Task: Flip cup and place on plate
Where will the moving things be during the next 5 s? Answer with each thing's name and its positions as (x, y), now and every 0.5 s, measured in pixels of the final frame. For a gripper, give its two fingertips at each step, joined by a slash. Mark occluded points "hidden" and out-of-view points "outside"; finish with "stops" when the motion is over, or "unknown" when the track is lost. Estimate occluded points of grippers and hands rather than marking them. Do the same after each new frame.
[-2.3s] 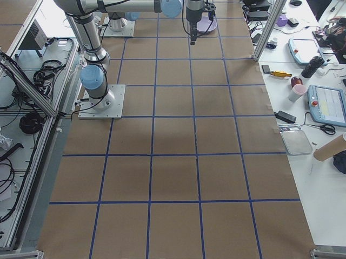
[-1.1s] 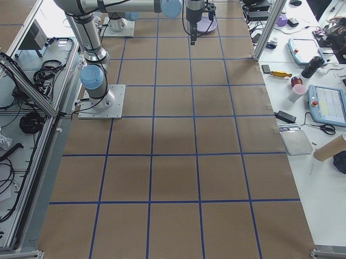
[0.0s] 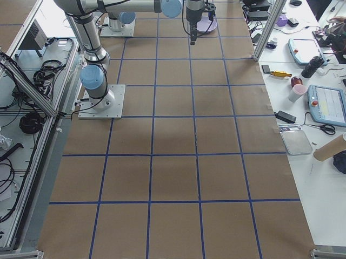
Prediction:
light blue cup: hidden hidden (200, 12) (201, 15) (202, 19) stops
right gripper: outside outside (201, 12)/(200, 9) (202, 15)/(200, 11) (203, 18)/(201, 15) (203, 20)/(202, 17) outside outside outside outside outside

